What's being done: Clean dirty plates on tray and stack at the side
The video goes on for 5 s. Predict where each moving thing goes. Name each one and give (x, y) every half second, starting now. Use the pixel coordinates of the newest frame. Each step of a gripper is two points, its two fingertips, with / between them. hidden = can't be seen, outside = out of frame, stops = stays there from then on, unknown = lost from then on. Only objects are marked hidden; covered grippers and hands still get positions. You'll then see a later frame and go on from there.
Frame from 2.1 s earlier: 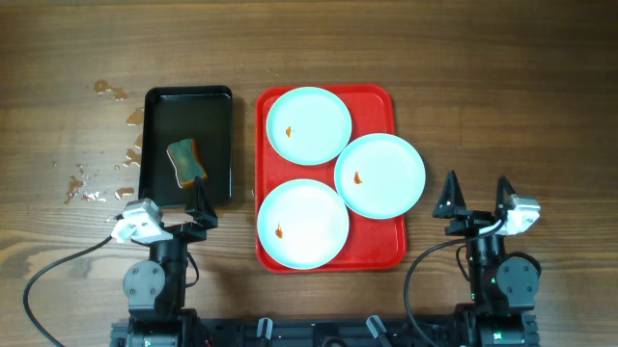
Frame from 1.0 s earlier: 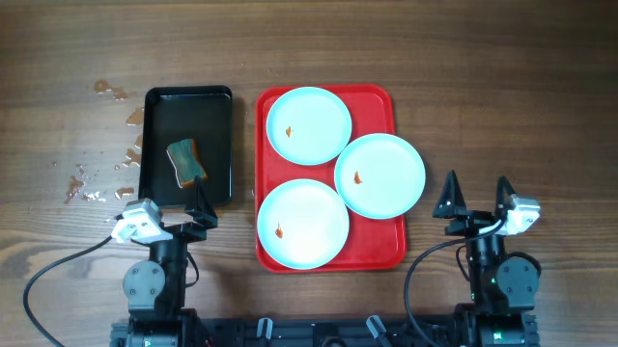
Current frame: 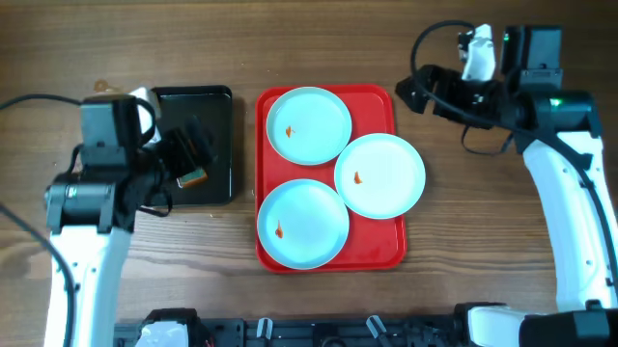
green and orange sponge: (186, 163) (189, 166) (194, 172) (196, 176) (195, 179) hidden hidden (196, 171) (193, 166) (201, 145) (224, 99)
robot's left gripper: (164, 152)/(212, 133) (177, 167)/(192, 159) (192, 152)/(192, 152) (175, 168)/(209, 163) (196, 160)/(196, 160) (200, 177)/(209, 176) (177, 159)/(208, 154) (185, 152)/(197, 151) (199, 171)/(199, 171) (194, 166)/(194, 166) (224, 107)/(224, 107)
robot's right gripper: (397, 89)/(435, 99) (349, 118)/(398, 108) (349, 116)/(398, 107) (350, 116)/(399, 107) (350, 118)/(399, 109) (350, 118)/(399, 109) (350, 117)/(399, 108) (350, 118)/(399, 109) (349, 113)/(398, 103) (334, 115)/(365, 104) (345, 117)/(350, 116)

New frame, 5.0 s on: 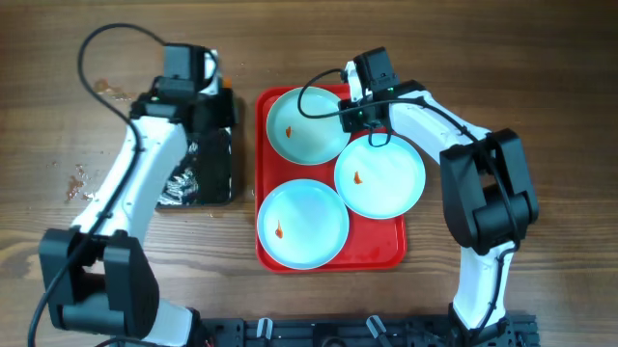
green and orange sponge: (224, 99) (311, 118) (275, 120) (224, 126) (191, 157) (193, 168) stops
light blue plate: (309, 125) (310, 125) (310, 127) (312, 131) (337, 110) (332, 101) (336, 88) (332, 91) (327, 92) (330, 91) (346, 88)
robot's left gripper: (224, 107)/(224, 107) (310, 124)/(311, 124) (281, 126)/(281, 126) (258, 121)/(258, 121) (190, 153)/(190, 153) (170, 168)/(213, 159) stops
robot's right gripper: (345, 117)/(350, 116) (346, 117)/(349, 117) (347, 120)/(350, 120) (345, 122)/(346, 122) (374, 92)/(374, 92) (355, 91)/(355, 90) (367, 76)/(367, 76) (366, 77)/(366, 77) (375, 88)/(375, 88) (356, 77)/(356, 76) (425, 76)/(425, 76)

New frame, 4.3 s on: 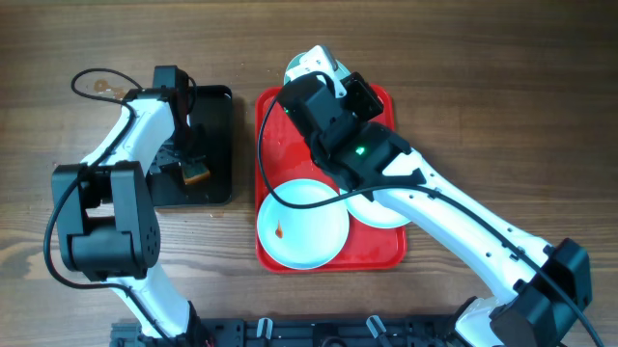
light blue plate: (323, 92) (339, 89) (355, 87) (371, 85) (450, 116) (498, 134) stops
light blue plate: (385, 184) (385, 184) (385, 184) (385, 184) (385, 184) (386, 184) (389, 185) (383, 177) (363, 156) (342, 134) (337, 140)
robot's right gripper: (354, 78)/(354, 77) (373, 89)/(373, 89) (371, 72)/(371, 71) (400, 70)/(400, 69) (531, 124)/(532, 124) (495, 137)/(514, 151) (431, 188)/(439, 190) (430, 196)/(432, 197) (426, 178)/(427, 178) (383, 126)/(383, 126) (365, 143)/(377, 143)

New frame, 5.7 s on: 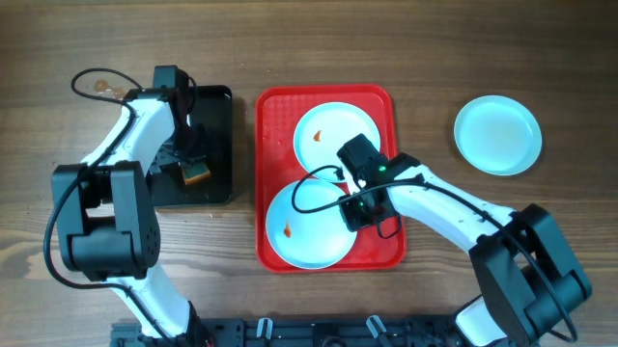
green and orange sponge: (193, 167) (193, 167) (193, 167) (192, 166) (199, 166) (207, 167) (213, 173) (202, 169) (204, 175) stops
light blue plate: (311, 224) (324, 229) stops
robot's left gripper: (170, 168)/(213, 158) (170, 168)/(213, 158) (170, 167)/(213, 157) (193, 167)/(193, 167) (174, 157)/(187, 151) (189, 151)/(210, 145) (213, 172)/(214, 172) (192, 166)/(211, 164) (199, 172)/(210, 170) (194, 170)/(213, 166) (205, 169)/(205, 169)
robot's right gripper: (353, 220)/(355, 219) (359, 207)/(374, 203) (375, 146)/(391, 145) stops

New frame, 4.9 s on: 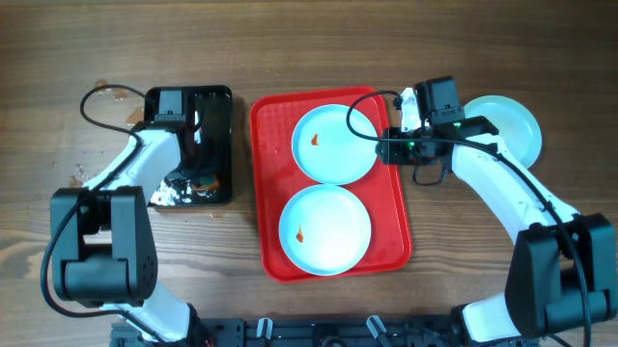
green and orange sponge: (203, 178) (214, 164) (286, 119) (325, 128) (323, 138) (300, 143) (264, 126) (280, 118) (297, 133) (256, 125) (211, 143)
light blue plate: (324, 229) (324, 229) (324, 229) (324, 229) (324, 229) (322, 231) (322, 231) (322, 231) (320, 233) (316, 237) (309, 244)
robot's left gripper: (204, 169)/(207, 169) (202, 150)/(202, 150) (282, 101)/(282, 101) (331, 125)/(331, 125) (320, 137)/(320, 137) (295, 139)/(295, 139) (261, 121)/(261, 121) (307, 113)/(307, 113) (299, 137)/(299, 137) (258, 104)/(258, 104) (179, 137)/(179, 137)
robot's right gripper: (378, 149)/(394, 149) (378, 142)/(391, 141) (372, 145)/(378, 144) (371, 146)/(374, 146) (372, 147)/(375, 147) (367, 150)/(369, 149) (370, 151)/(372, 151) (370, 151)/(372, 151) (370, 151)/(372, 151) (370, 153)/(372, 153) (391, 145)/(391, 145)

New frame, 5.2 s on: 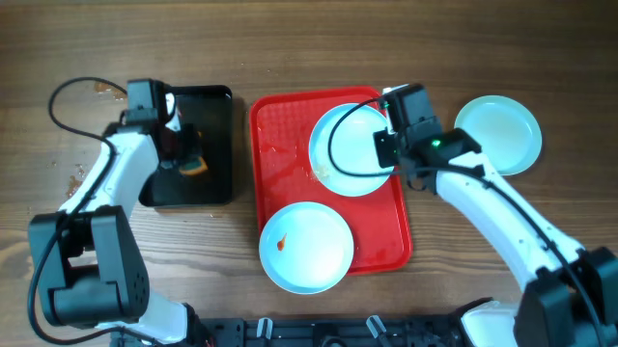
green and orange sponge: (191, 157) (198, 168) stops
light blue plate: (351, 149) (354, 134) (349, 123) (352, 122) (347, 120) (342, 119) (333, 125) (323, 134) (386, 134) (448, 134) (497, 134)
robot's left gripper: (190, 150)/(190, 150) (177, 164)/(219, 155) stops
robot's right gripper: (394, 136)/(394, 136) (390, 121)/(390, 121) (372, 112)/(372, 111) (374, 111)/(374, 111) (371, 110)/(372, 109) (361, 108)/(361, 108) (355, 113)/(356, 112) (360, 121)/(360, 120) (495, 104)/(496, 105) (545, 151)/(545, 152) (457, 136)/(473, 147)

